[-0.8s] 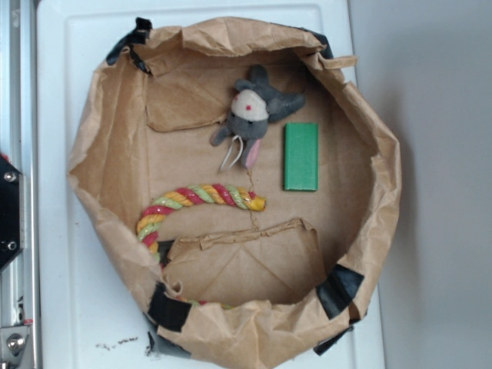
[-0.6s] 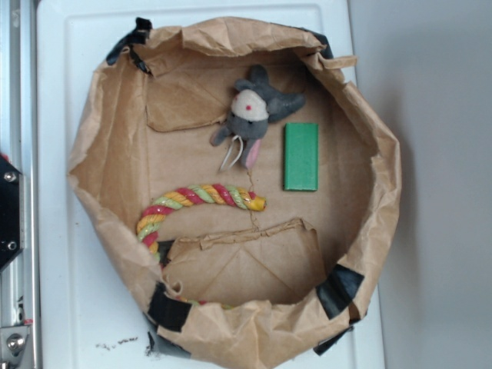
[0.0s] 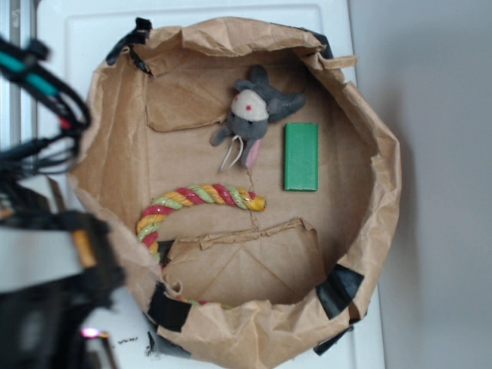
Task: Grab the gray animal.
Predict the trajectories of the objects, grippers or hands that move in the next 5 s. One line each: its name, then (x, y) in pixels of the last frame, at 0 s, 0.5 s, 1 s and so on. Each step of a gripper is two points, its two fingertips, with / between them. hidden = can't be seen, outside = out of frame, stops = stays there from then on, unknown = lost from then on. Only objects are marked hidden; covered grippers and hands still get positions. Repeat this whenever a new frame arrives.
gray plush animal: (255, 112) (255, 112) (255, 112) (255, 112) (263, 115) (264, 116) hidden hidden hidden hidden (277, 168)
black robot gripper: (96, 250)/(111, 315) (156, 205)/(179, 274) (198, 184)/(220, 247) (238, 167)/(259, 221) (265, 152)/(291, 204) (268, 150)/(294, 201) (260, 119)/(286, 167) (254, 108)/(283, 148) (253, 112)/(279, 138) (259, 127)/(275, 148) (263, 149)/(276, 171)

